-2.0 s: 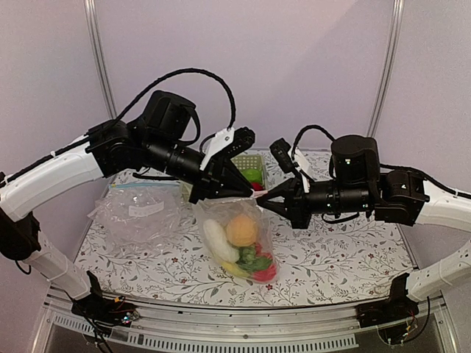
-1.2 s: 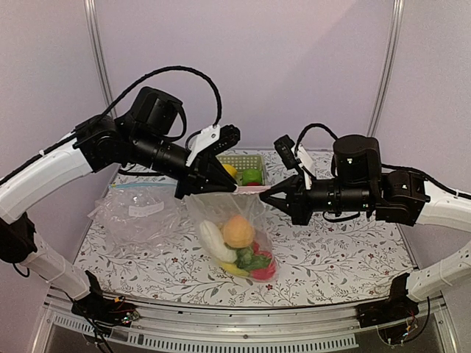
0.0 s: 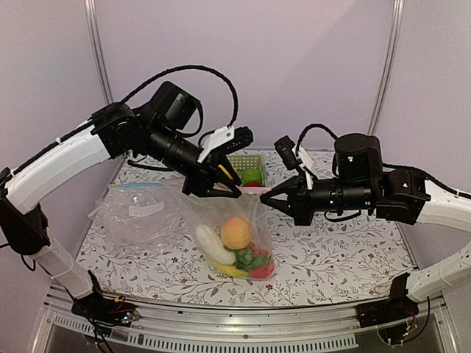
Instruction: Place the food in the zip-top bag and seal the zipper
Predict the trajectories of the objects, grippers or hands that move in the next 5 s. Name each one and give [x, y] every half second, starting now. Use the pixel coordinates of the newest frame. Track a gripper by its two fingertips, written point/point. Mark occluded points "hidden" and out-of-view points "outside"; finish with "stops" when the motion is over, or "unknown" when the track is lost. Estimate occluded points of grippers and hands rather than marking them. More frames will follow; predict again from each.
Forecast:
clear zip-top bag filled with food: [228, 227] [228, 226] [228, 224] [229, 222] [234, 222] [235, 223] [235, 226] [234, 231] [233, 235] stops
robot's left gripper: [240, 186]/[240, 196] [239, 191]/[239, 192] [241, 188]/[241, 189] [242, 183]/[242, 185] [246, 180]/[246, 182] [247, 183]/[247, 184] [236, 195]/[236, 196] [237, 201]/[237, 203] [238, 202]/[237, 203] [237, 202]/[237, 203] [236, 193]/[235, 207]
robot's right gripper: [262, 198]/[262, 198] [263, 195]/[263, 195] [267, 188]/[267, 188] [270, 185]/[270, 185] [279, 180]/[279, 180] [282, 181]/[282, 181] [283, 191]/[291, 181] [268, 197]/[274, 182] [258, 210]/[259, 202] [256, 201]/[256, 201] [257, 201]/[257, 201]

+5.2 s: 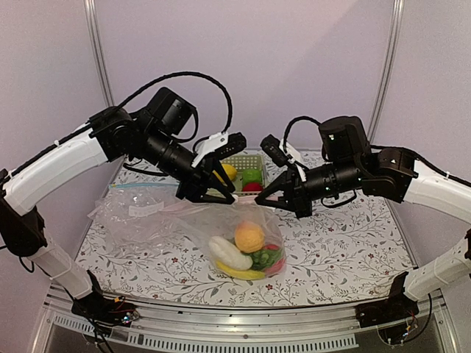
clear zip-top bag filled with food: [232, 235] [232, 234] [232, 234] [232, 232] [236, 230] [243, 227] [252, 223] [261, 219] [272, 214] [281, 210] [283, 210]
robot's left gripper: [233, 191]/[233, 201] [234, 191]/[234, 201] [235, 196]/[235, 198] [237, 195]/[237, 196] [239, 191]/[239, 192] [239, 190]/[239, 191] [239, 191]/[239, 192] [238, 189]/[238, 190] [237, 190]/[237, 191] [235, 190]/[235, 191] [233, 186]/[234, 198]
robot's right gripper: [257, 201]/[257, 201] [257, 201]/[257, 201] [257, 200]/[257, 200] [261, 194]/[261, 194] [269, 189]/[269, 189] [277, 183]/[277, 183] [290, 174]/[290, 174] [300, 170]/[300, 170] [314, 166]/[314, 166] [322, 164]/[322, 164] [321, 165]/[323, 164]

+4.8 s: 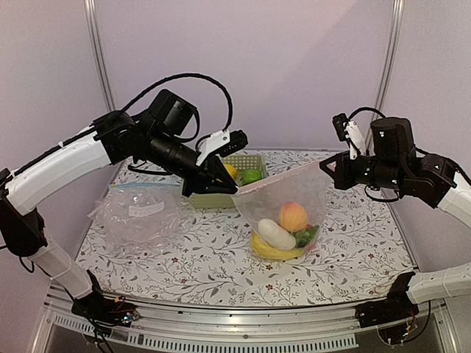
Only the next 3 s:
robot's left gripper: [235, 189]/[235, 190] [229, 178]/[237, 204] [204, 145]/[223, 162] [149, 139]/[173, 137] [105, 158]/[129, 151] [99, 181]/[124, 175] unknown
robot's right gripper: [323, 164]/[323, 164] [307, 173]/[323, 164] [317, 155]/[343, 148] [345, 131]/[371, 135] [377, 161]/[398, 172] [376, 177]/[396, 186] unknown

